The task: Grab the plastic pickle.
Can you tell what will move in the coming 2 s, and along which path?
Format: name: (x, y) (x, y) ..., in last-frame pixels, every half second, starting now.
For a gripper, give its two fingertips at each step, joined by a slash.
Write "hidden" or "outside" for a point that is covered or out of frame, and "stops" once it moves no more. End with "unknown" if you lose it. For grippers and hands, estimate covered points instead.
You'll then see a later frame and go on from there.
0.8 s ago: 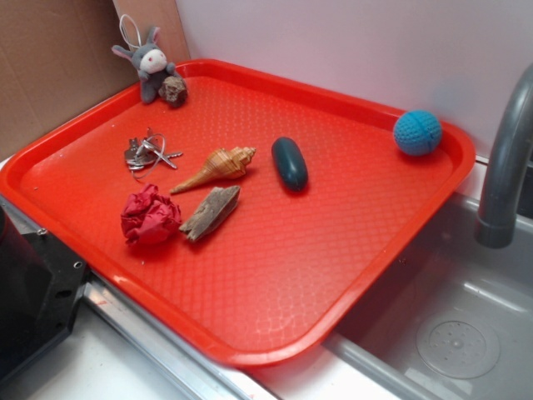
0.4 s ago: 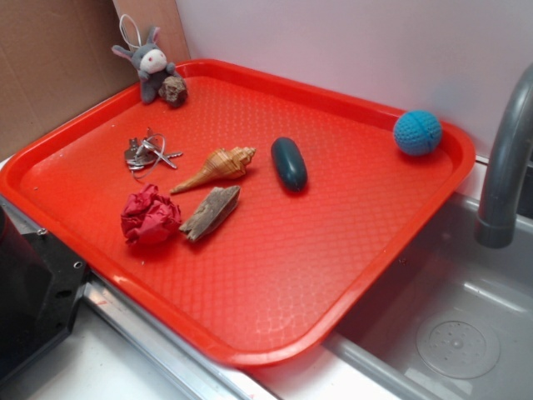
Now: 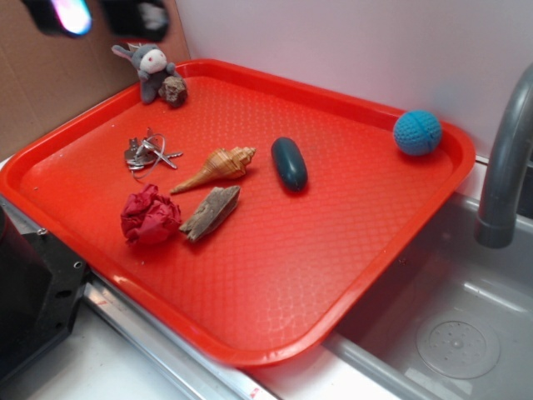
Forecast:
dark green plastic pickle: (290, 164) (290, 164) (290, 164) (298, 163) (276, 154)
tan spiral seashell: (219, 168) (219, 168) (219, 168) (202, 160) (199, 158)
robot's right gripper: (82, 45)/(142, 48) (198, 99)/(272, 89) (247, 145)/(315, 135) (272, 175)/(336, 166) (261, 151)/(305, 147)

